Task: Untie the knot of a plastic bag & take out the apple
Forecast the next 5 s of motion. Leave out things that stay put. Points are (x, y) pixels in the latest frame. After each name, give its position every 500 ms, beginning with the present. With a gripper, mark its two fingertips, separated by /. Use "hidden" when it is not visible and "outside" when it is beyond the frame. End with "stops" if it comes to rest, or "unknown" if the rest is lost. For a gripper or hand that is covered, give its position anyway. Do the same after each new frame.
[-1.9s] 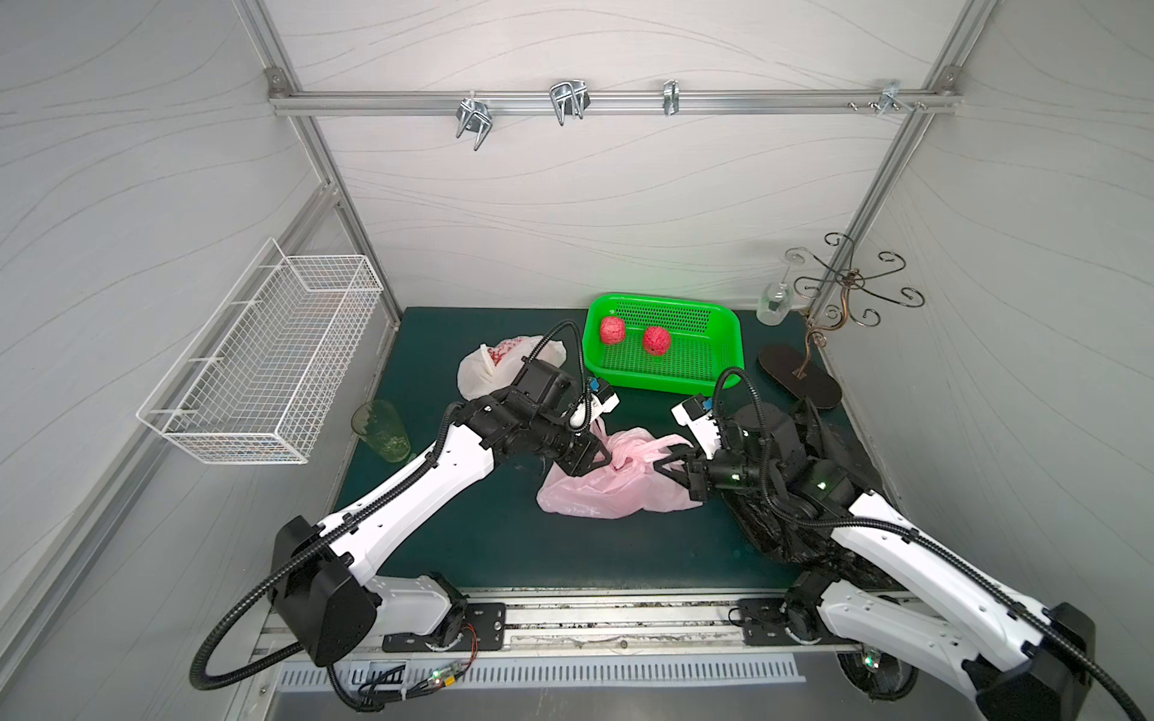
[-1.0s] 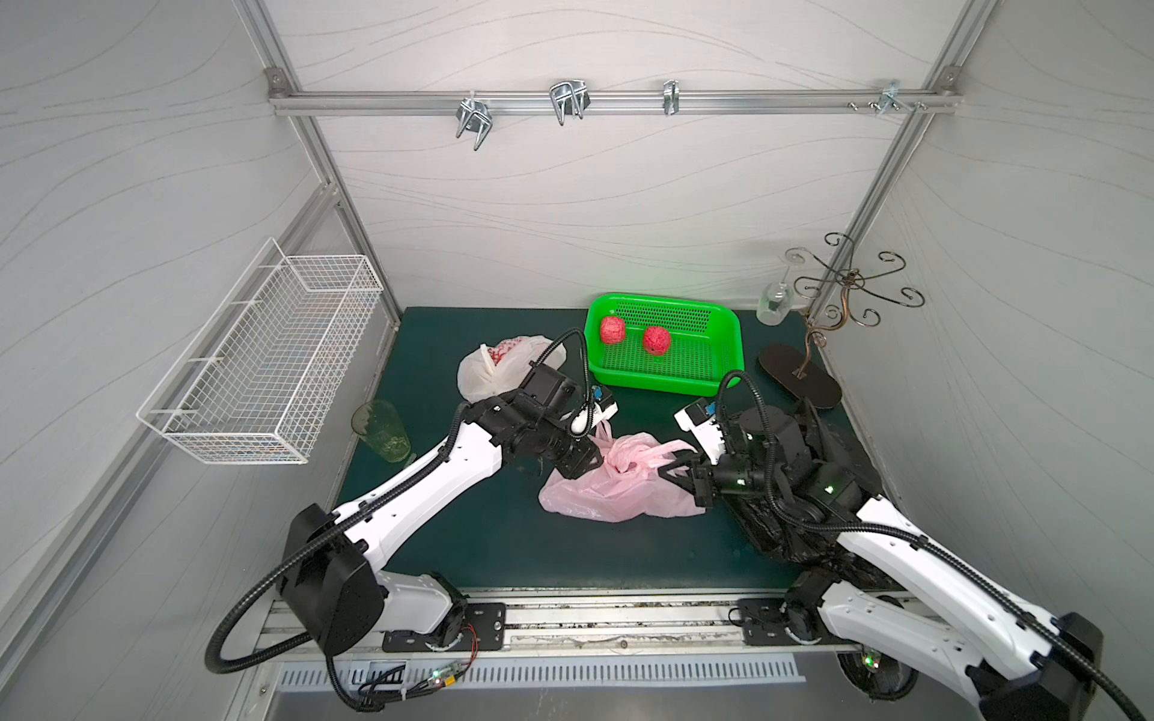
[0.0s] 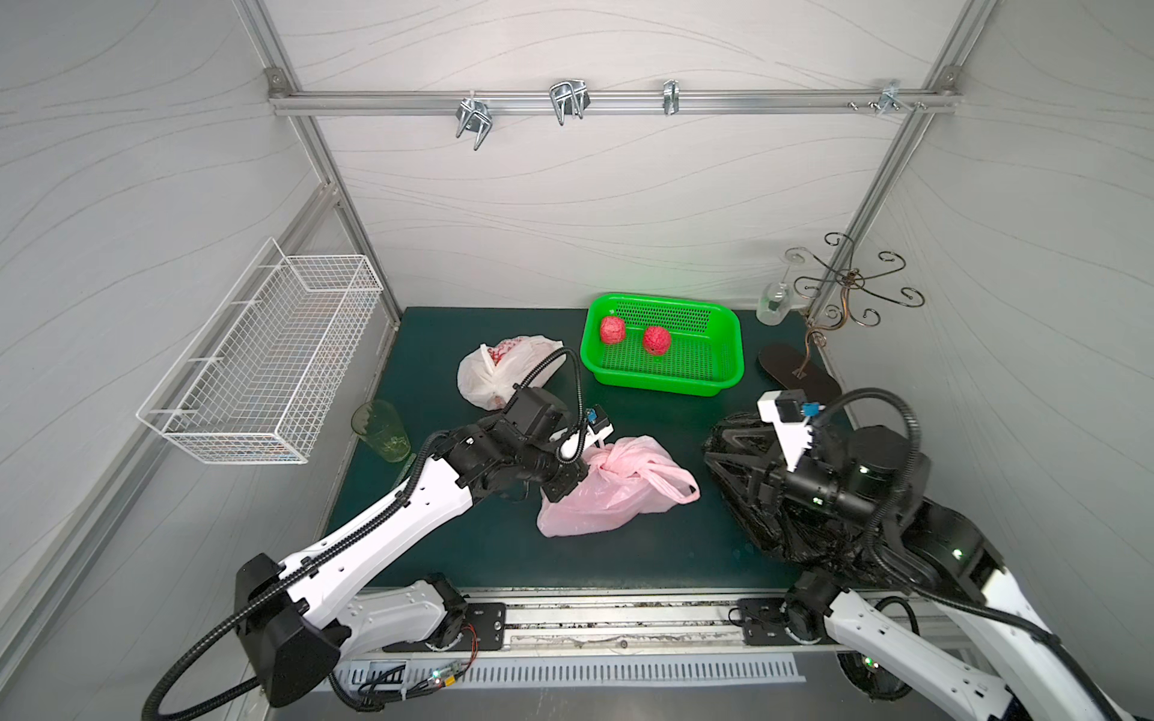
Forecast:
pink plastic bag: (611, 488) (609, 501) (609, 501) (646, 491) (649, 476) (627, 440) (627, 467) (623, 478) (624, 477) (622, 470) (620, 463)
robot's left gripper: (588, 468)/(588, 468) (591, 483)/(591, 483) (592, 487)/(592, 487) (598, 481)/(598, 481) (575, 440)/(575, 440) (563, 427)/(563, 427) (553, 471)/(580, 493) (604, 457)/(619, 484) (608, 454)/(612, 465) (606, 453)/(606, 453) (598, 444)/(598, 444)
robot's right gripper: (705, 455)/(723, 434) (639, 494)/(651, 473) (642, 484)/(644, 481) (690, 435)/(690, 435) (709, 421)/(710, 421) (687, 425)/(689, 424) (697, 489)/(716, 479) (664, 501)/(676, 483) (665, 487)/(678, 468) (661, 482)/(680, 451) (648, 473)/(668, 437)

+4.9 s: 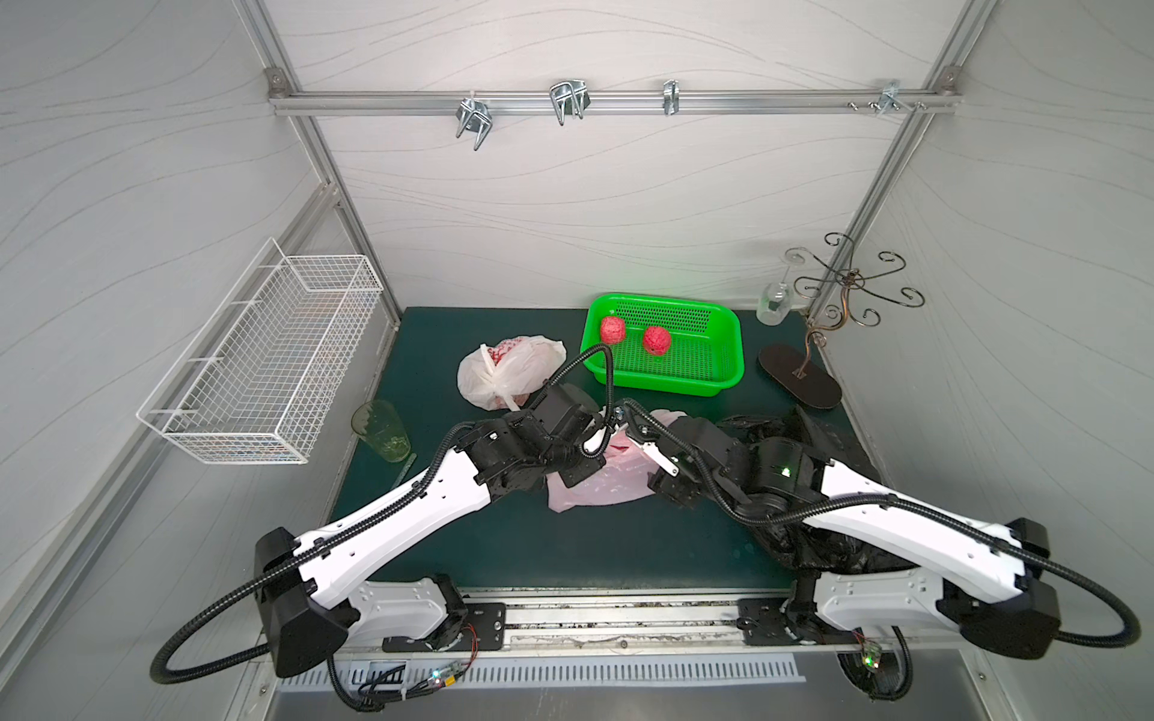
pink plastic bag: (620, 465) (620, 458) (627, 474) (627, 481) (624, 483) (617, 481) (617, 478) (641, 462) (654, 468) stops
robot's left gripper: (599, 446)/(599, 446) (601, 439)/(601, 439) (611, 463)/(611, 463) (604, 475)/(604, 475) (600, 480)/(600, 480) (606, 466)/(606, 466) (607, 468)/(607, 468) (568, 445)/(568, 445) (558, 436)/(580, 466) (609, 456)/(620, 496) (647, 452)/(655, 486)
robot's right gripper: (653, 472)/(673, 438) (643, 471)/(662, 430) (657, 446)/(678, 413) (640, 466)/(654, 439) (644, 480)/(659, 450) (654, 476)/(671, 447) (656, 436)/(658, 433) (736, 398)/(737, 398) (744, 420)/(744, 420) stops

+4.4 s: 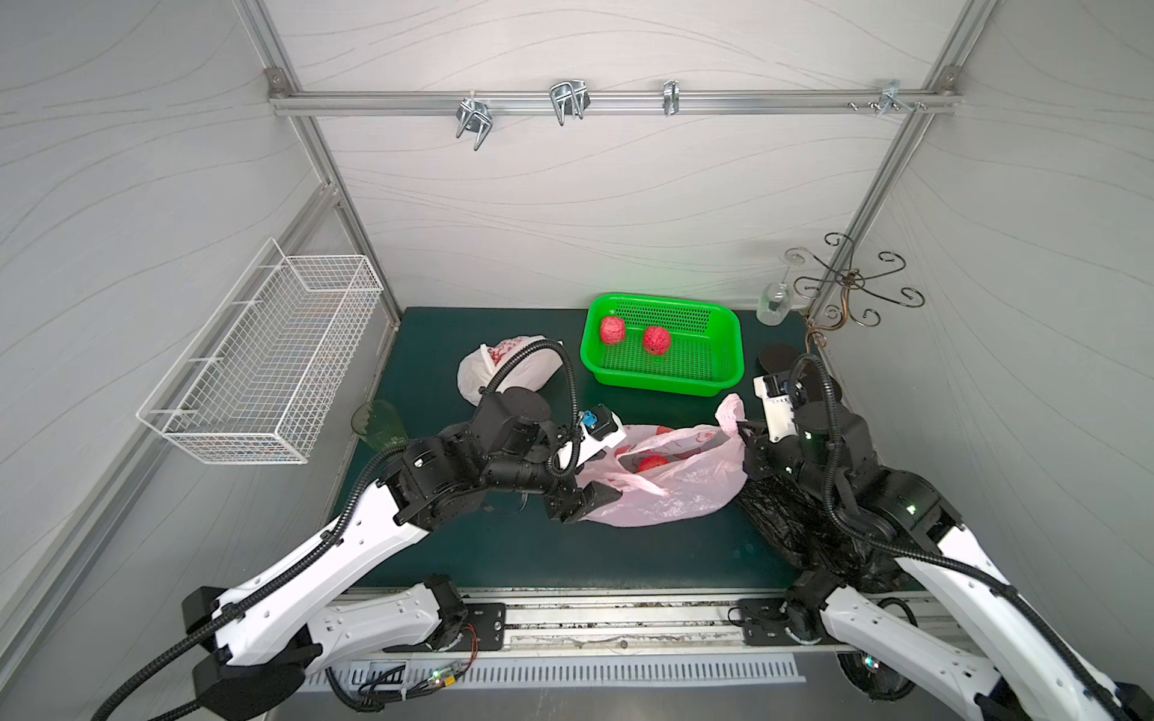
pink plastic bag: (658, 472) (657, 474) (654, 475) (652, 475) (650, 481) (650, 494) (647, 497) (642, 488) (637, 479) (628, 466) (604, 450)
robot's left gripper: (606, 455)/(619, 494) (636, 450)/(647, 489) (643, 468)/(643, 468) (593, 436)/(593, 436) (588, 438)/(588, 438) (575, 455)/(575, 455) (570, 484)/(570, 484) (580, 524)/(580, 524) (576, 530)/(576, 530) (580, 531)/(580, 531) (582, 540)/(582, 540)
robot's right gripper: (742, 424)/(742, 424) (741, 425)/(741, 425) (730, 430)/(757, 423) (749, 464)/(755, 442) (633, 522)/(633, 522) (635, 473)/(635, 473) (672, 524)/(675, 522) (646, 510)/(680, 487) (632, 476)/(672, 456) (626, 454)/(667, 439) (604, 422)/(645, 412)

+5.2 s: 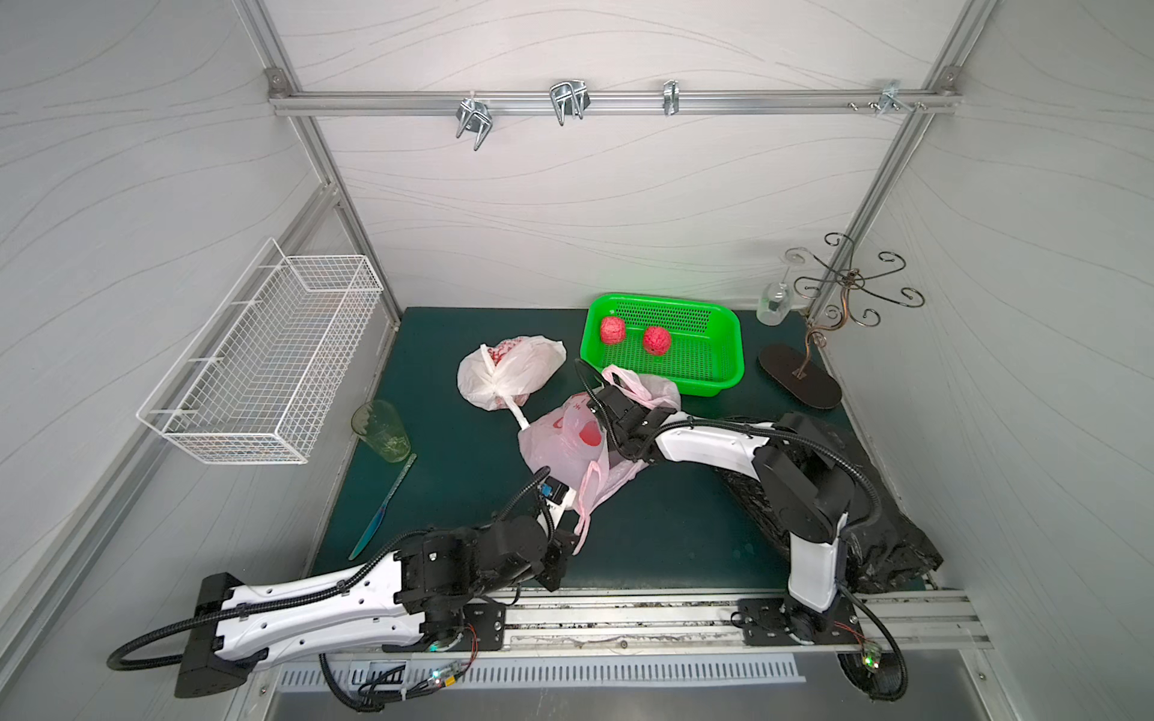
pink plastic bag: (591, 443) (610, 453) (629, 463) (646, 473) (657, 485) (664, 493) stops
robot's left gripper: (581, 540)/(581, 540) (574, 537)/(574, 537) (578, 534)/(578, 534) (538, 439)/(574, 446) (578, 456)/(601, 452) (625, 463)/(648, 480) (638, 476)/(657, 502) (648, 469)/(668, 496) (650, 465)/(672, 492) (654, 472)/(669, 491) (656, 486)/(679, 510)
robot's right gripper: (599, 426)/(638, 416) (641, 435)/(642, 435) (662, 460)/(678, 453) (661, 489)/(679, 481) (684, 529)/(708, 522) (674, 494)/(698, 481) (662, 466)/(685, 454) (665, 464)/(686, 453) (670, 455)/(687, 451) (678, 465)/(696, 462) (680, 471)/(697, 469)

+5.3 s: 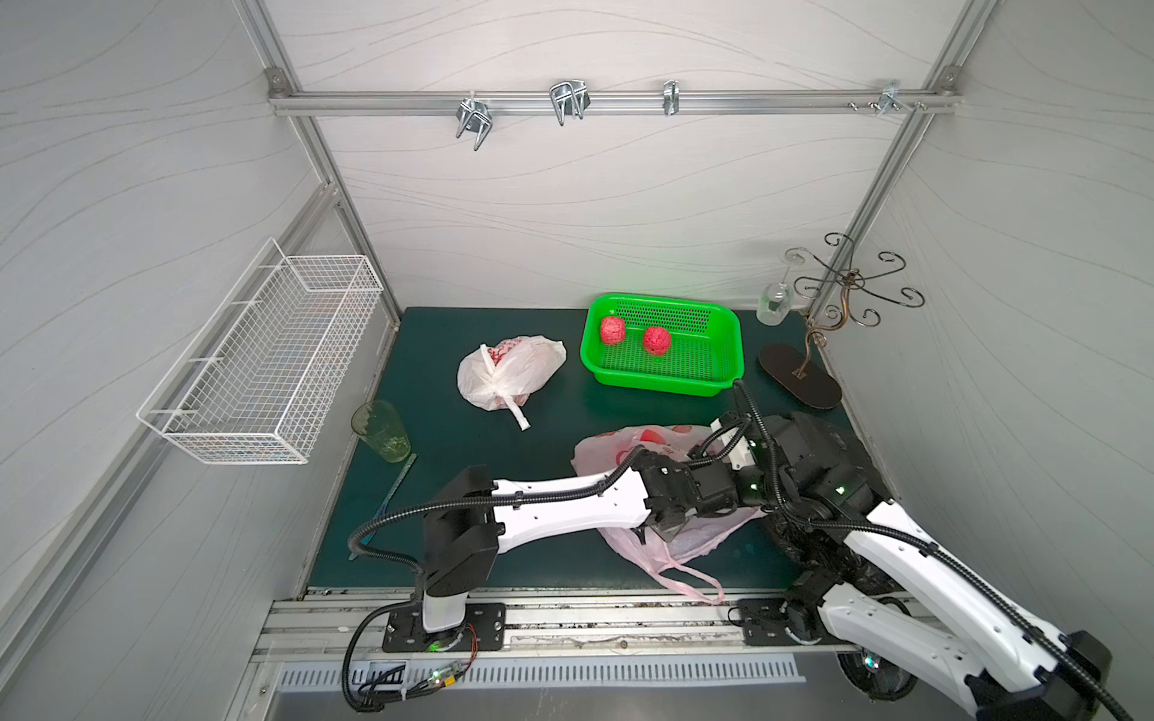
pink plastic bag: (664, 497) (660, 492) (660, 494) (653, 479) (653, 479) (653, 479) (663, 454) (666, 442) (654, 461) (642, 479) (617, 464)
robot's left gripper: (647, 494)/(668, 517) (623, 485)/(645, 509) (633, 503)/(653, 540) (703, 551)/(703, 600) (694, 550)/(694, 569) (681, 550)/(681, 579) (662, 507)/(662, 507) (604, 451)/(604, 451) (607, 467)/(607, 467) (588, 496)/(588, 496) (578, 526)/(578, 526)
robot's right gripper: (690, 482)/(709, 481) (693, 479)/(707, 477) (670, 500)/(685, 501) (671, 470)/(688, 471) (678, 464)/(695, 465) (683, 467)/(699, 468) (696, 461)/(711, 459) (705, 494)/(713, 481) (631, 491)/(644, 476) (640, 500)/(667, 485) (611, 451)/(649, 440)

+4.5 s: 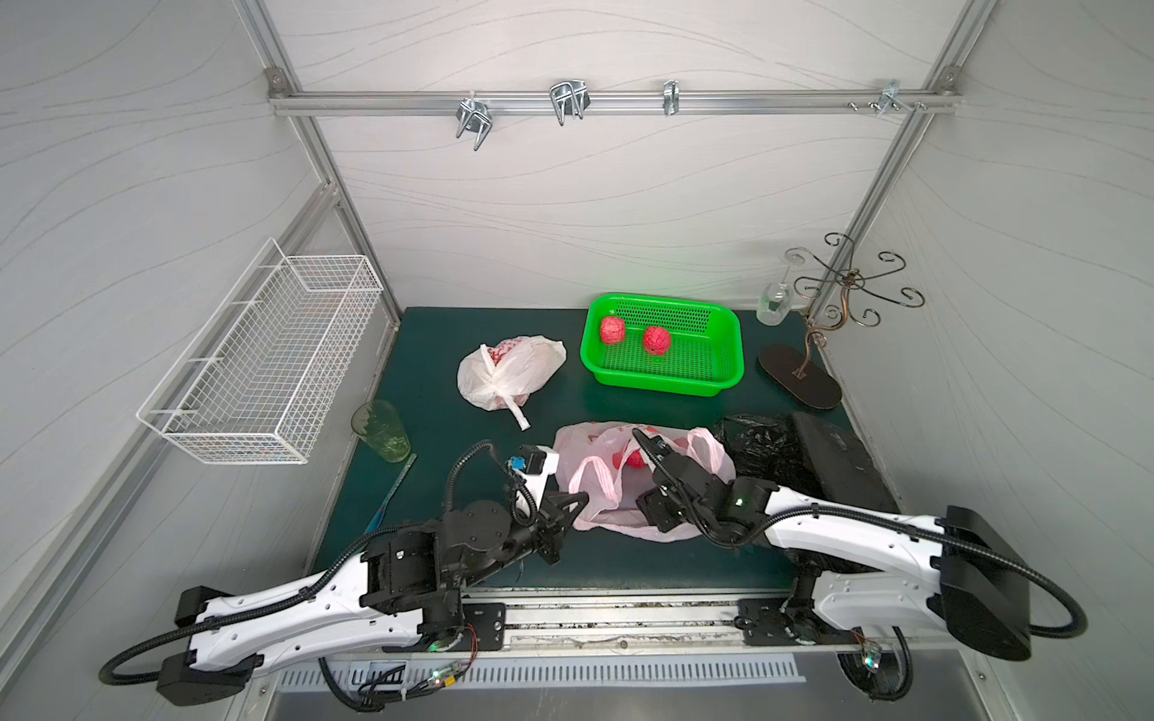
pink plastic bag: (642, 479) (617, 464) (592, 449) (583, 444) (585, 445) (578, 445) (567, 443) (567, 438) stops
robot's left gripper: (588, 496)/(588, 496) (578, 526)/(578, 526) (580, 539)/(580, 539) (575, 540)/(575, 540) (582, 547)/(582, 547) (581, 546)/(581, 546) (578, 547)/(578, 547) (572, 532)/(572, 532) stops
robot's right gripper: (640, 499)/(667, 485) (611, 451)/(649, 439) (594, 435)/(629, 426) (632, 442)/(668, 436) (600, 427)/(639, 419) (566, 412)/(603, 402) (571, 422)/(591, 415) (600, 413)/(607, 410) (554, 423)/(589, 408) (542, 404)/(577, 390) (568, 416)/(591, 406)

